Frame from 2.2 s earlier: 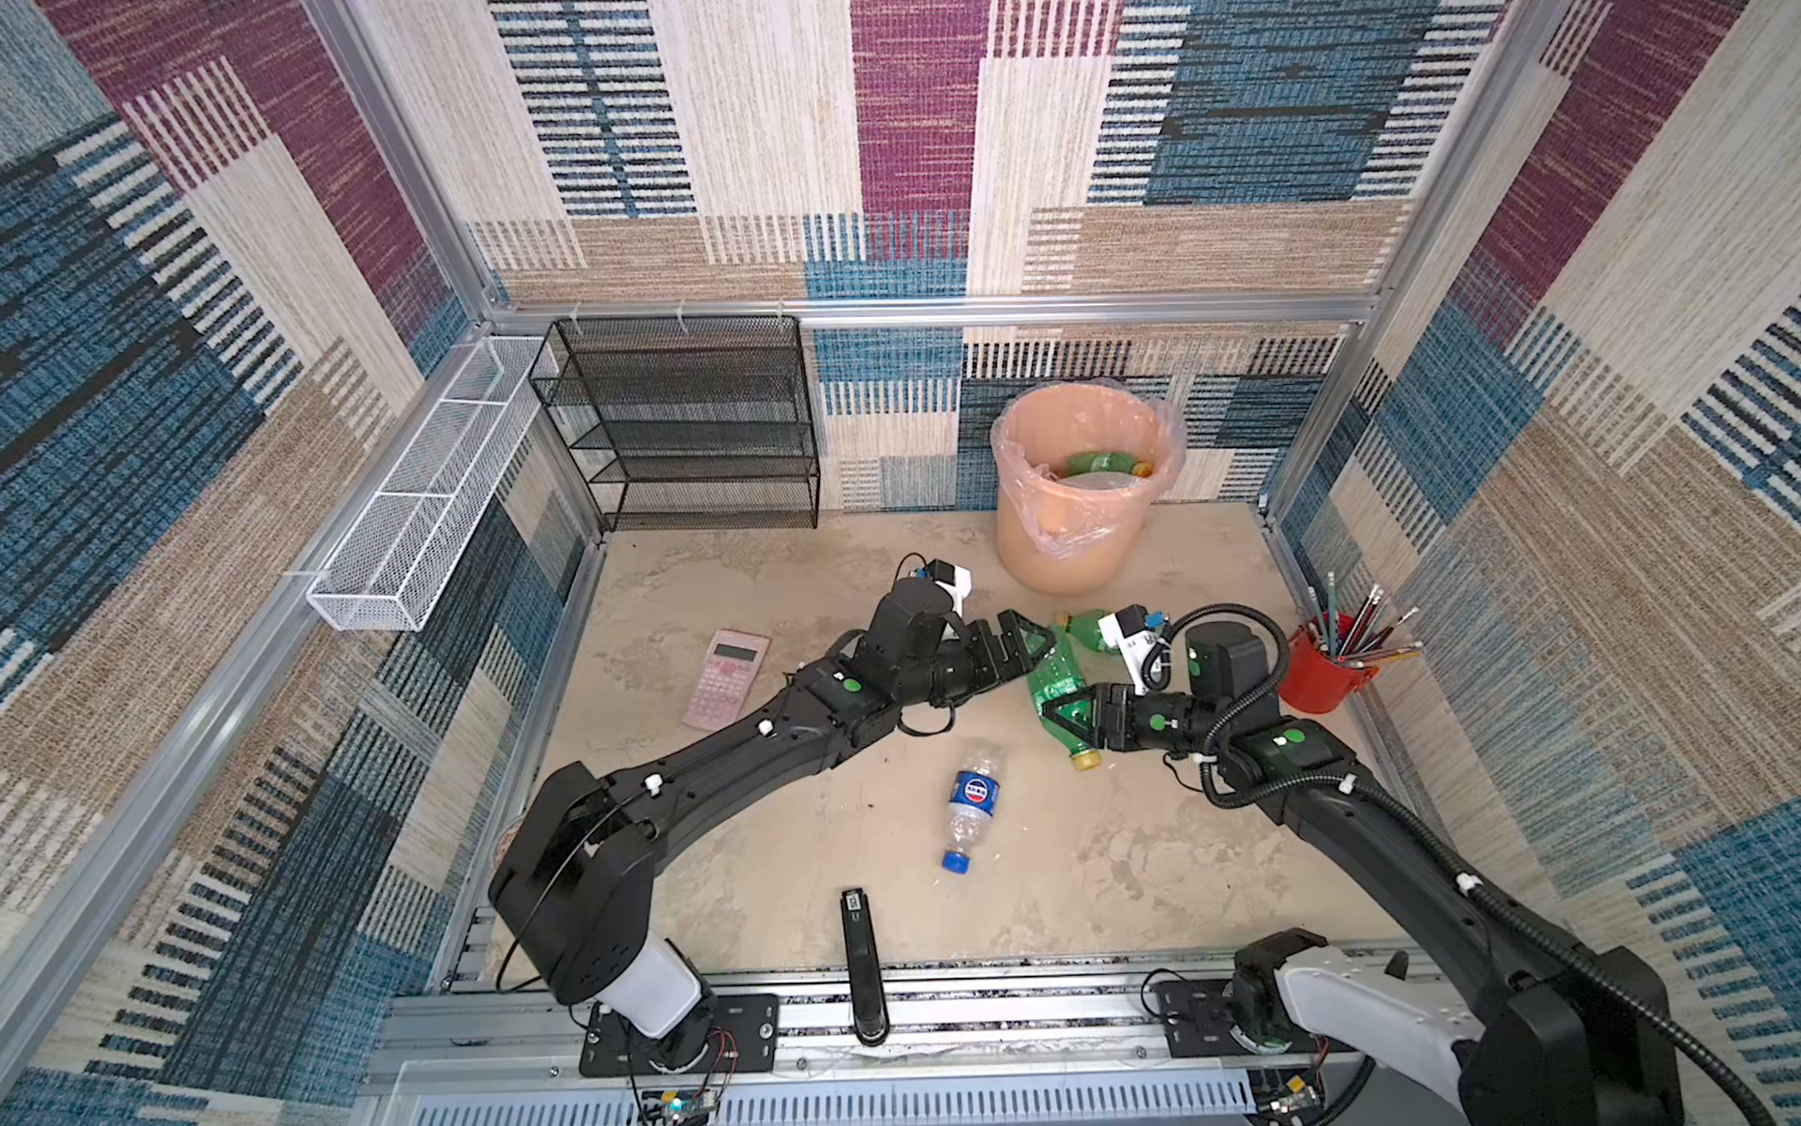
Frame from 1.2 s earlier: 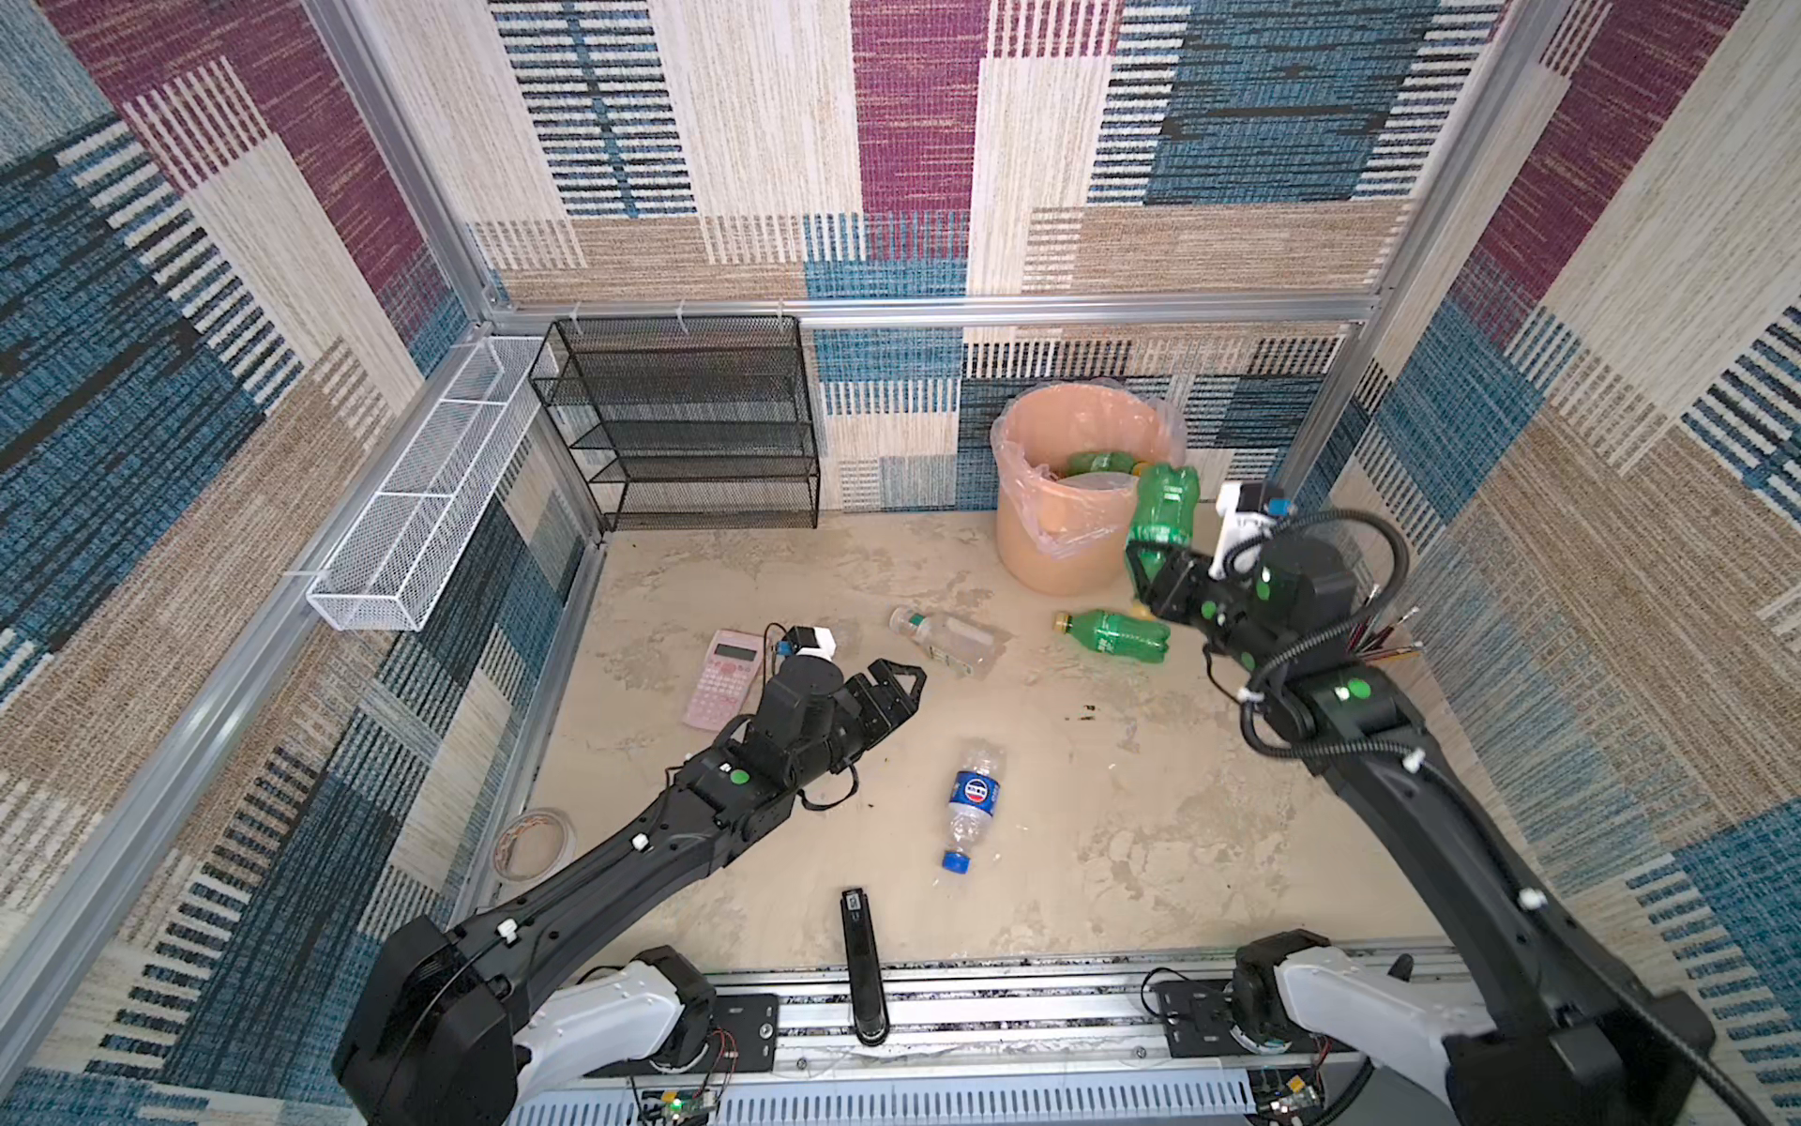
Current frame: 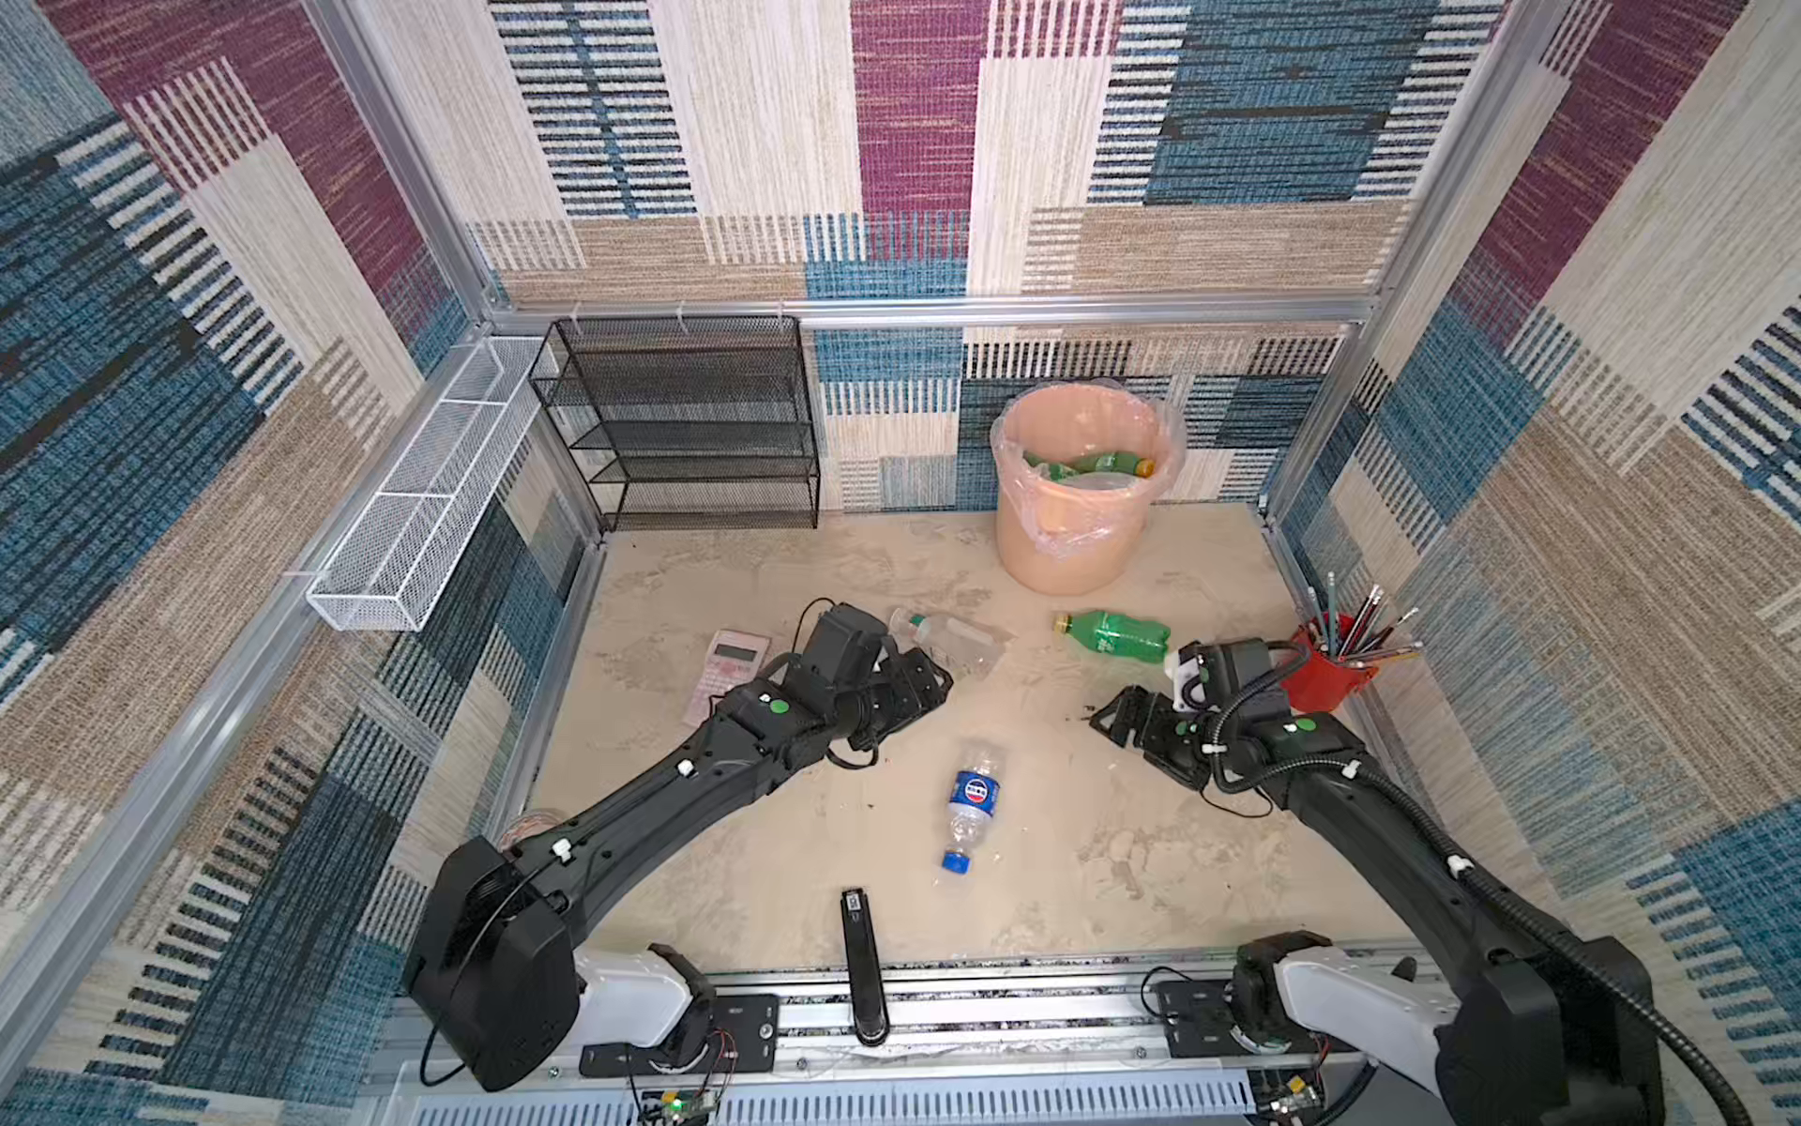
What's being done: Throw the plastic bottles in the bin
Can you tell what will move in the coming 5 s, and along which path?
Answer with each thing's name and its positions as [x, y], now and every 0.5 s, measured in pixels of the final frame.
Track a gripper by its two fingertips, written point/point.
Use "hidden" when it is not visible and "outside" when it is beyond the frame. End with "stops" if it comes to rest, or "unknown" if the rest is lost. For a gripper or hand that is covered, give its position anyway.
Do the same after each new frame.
clear bottle with blue label: [971, 808] [971, 808] [971, 808] [974, 806] [996, 796] [1064, 744] [1116, 525] [1103, 435] [1100, 470] stops
left gripper: [917, 650]/[954, 678] [906, 690]/[937, 723] [859, 709]/[892, 743] [824, 723]/[858, 757] [824, 717]/[860, 754] [834, 701]/[868, 741] [835, 691]/[872, 731] [830, 693]/[868, 732] [826, 700]/[863, 738] [820, 707]/[858, 743] [807, 709]/[846, 743]
right gripper: [1089, 721]/[1123, 692] [1022, 746]/[1053, 707] [983, 775]/[1018, 754] [957, 794]/[996, 788] [979, 780]/[1016, 781] [1048, 724]/[1087, 731] [1099, 514]/[1136, 530] [1146, 430]/[1170, 405] [1180, 538]/[1200, 485] [1146, 654]/[1160, 606] [1148, 672]/[1130, 599]

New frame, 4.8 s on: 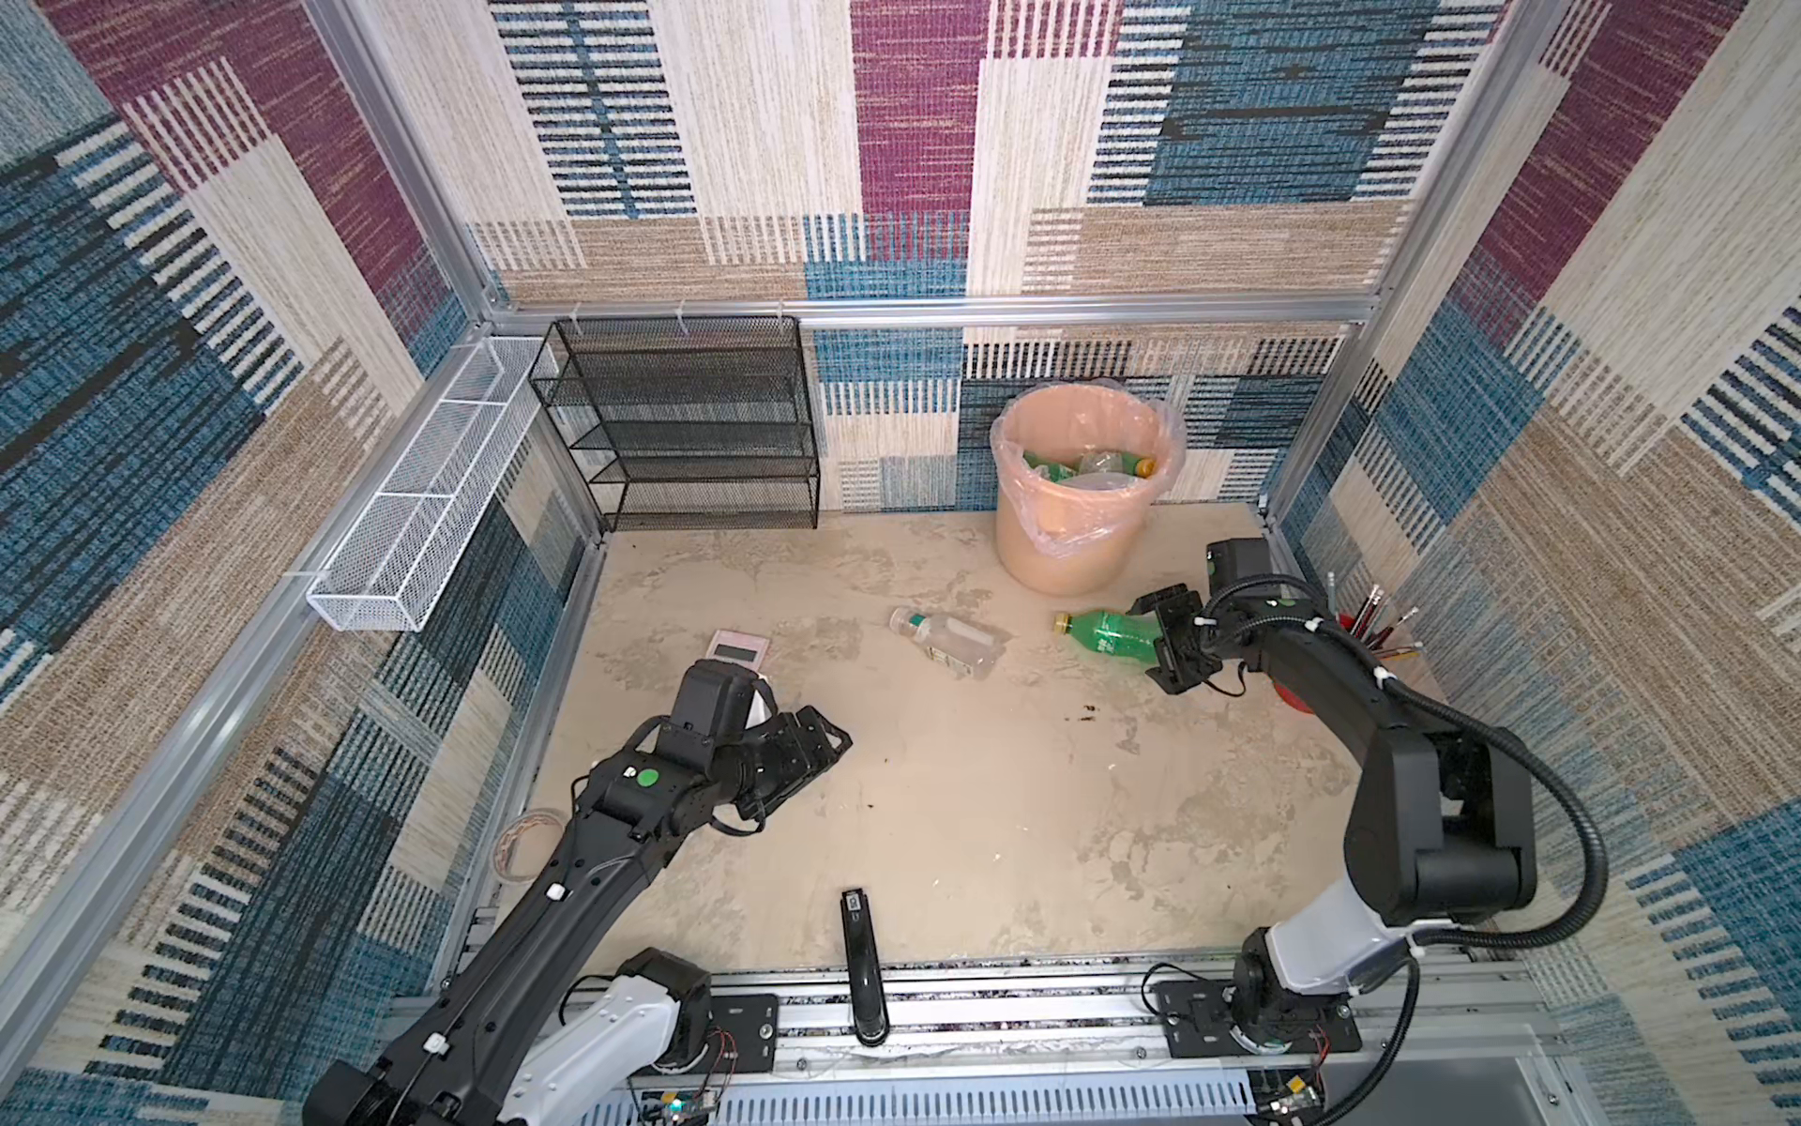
green bottle with yellow cap: [1114, 633] [1114, 633] [1112, 642] [1116, 694] [1162, 695] [1194, 436] [1083, 511] [998, 715] [994, 769] [986, 797] [1027, 774]
left gripper: [813, 707]/[853, 743] [796, 712]/[836, 743] [791, 718]/[830, 749] [803, 715]/[840, 751] [825, 689]/[862, 727] [827, 671]/[866, 708] [821, 675]/[862, 712] [828, 674]/[867, 713] [832, 678]/[869, 715] [823, 689]/[860, 727] [817, 694]/[856, 731]
right gripper: [1157, 676]/[1137, 602] [1134, 667]/[1120, 594] [1131, 667]/[1120, 605] [1144, 712]/[1118, 667] [1160, 700]/[1178, 700] [1171, 424]/[1209, 453] [1193, 280]/[1273, 286] [1103, 543]/[1107, 489] [995, 691]/[1015, 644] [963, 788]/[977, 745] [1002, 775]/[1039, 766]

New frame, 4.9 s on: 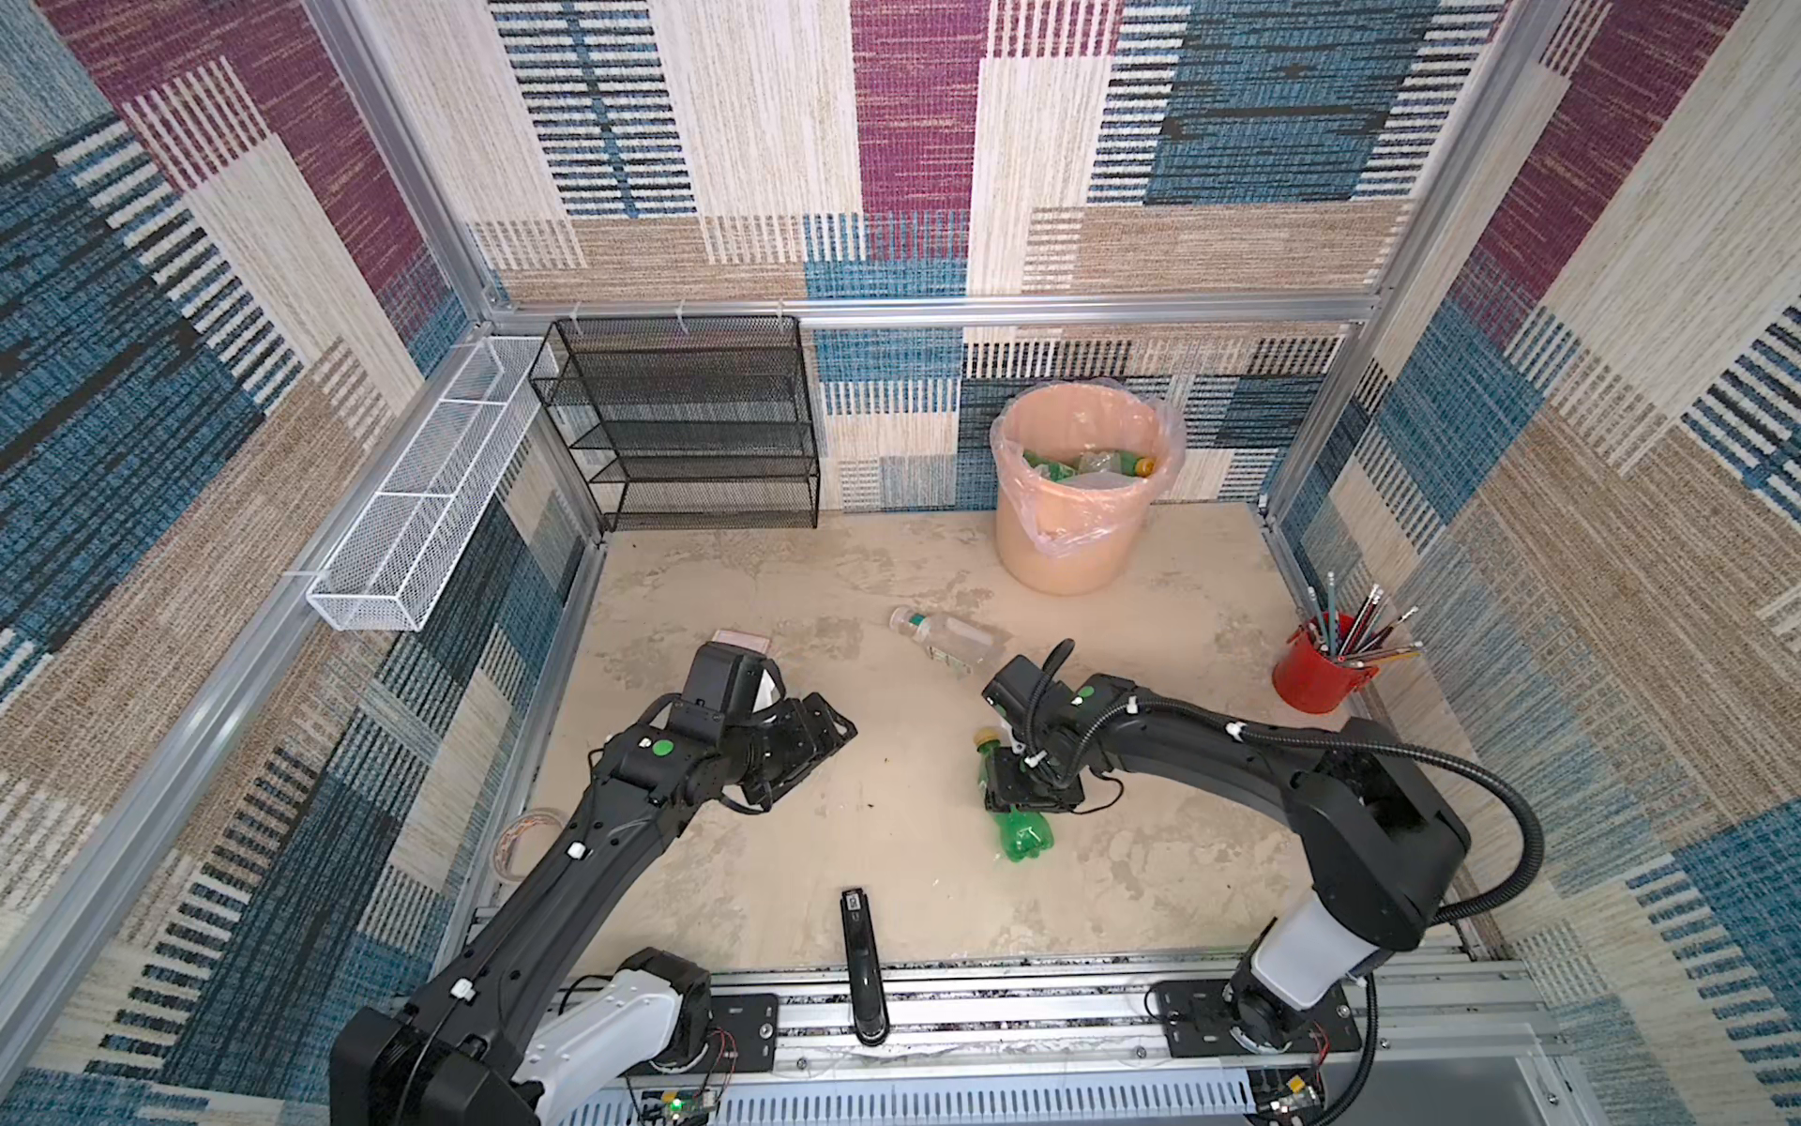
green bottle with yellow cap: [1013, 799] [1082, 673] hidden [1081, 467] stops
clear bottle with white cap: [948, 636] [948, 636] [948, 636] [948, 636] [948, 636] [948, 636] [947, 637] [987, 644] [1055, 652] [1143, 504] [1123, 441]
right gripper: [988, 799]/[1024, 788] [1060, 675]/[1099, 676] [1054, 531]/[1089, 542] [1097, 389]/[1112, 363] [1107, 435]/[1111, 375] [996, 559]/[1014, 516] [916, 657]/[945, 627] [957, 673]/[993, 654] [1023, 684]/[1067, 679] [1099, 538]/[1149, 547] [1143, 431]/[1168, 400]

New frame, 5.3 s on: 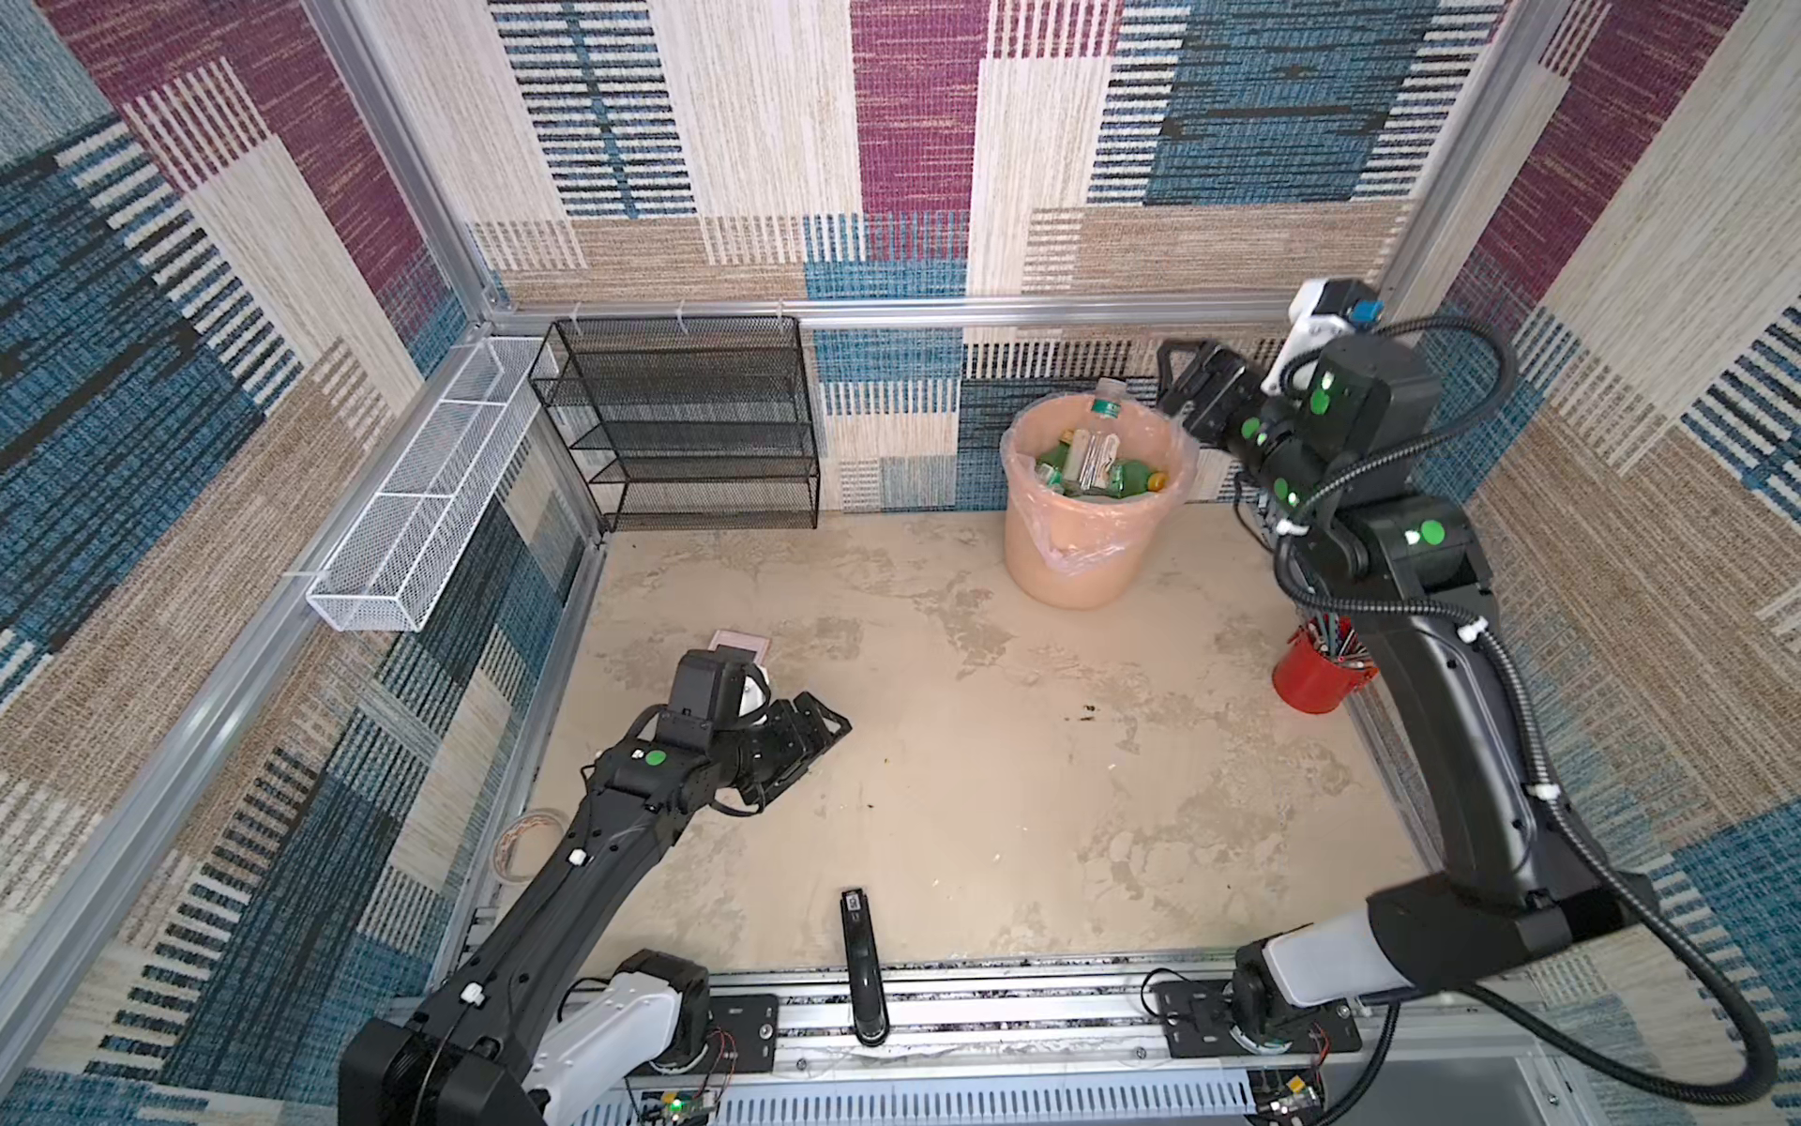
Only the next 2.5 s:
left gripper: [808, 692]/[850, 726] [777, 684]/[810, 704] [715, 704]/[746, 755] [689, 713]/[720, 758] [723, 678]/[744, 727] [736, 665]/[751, 716]
right gripper: [1159, 403]/[1168, 343] [1145, 721]/[1151, 673] [1154, 742]/[1169, 681] [1155, 725]/[1172, 665] [1151, 707]/[1165, 647] [1151, 707]/[1165, 647]

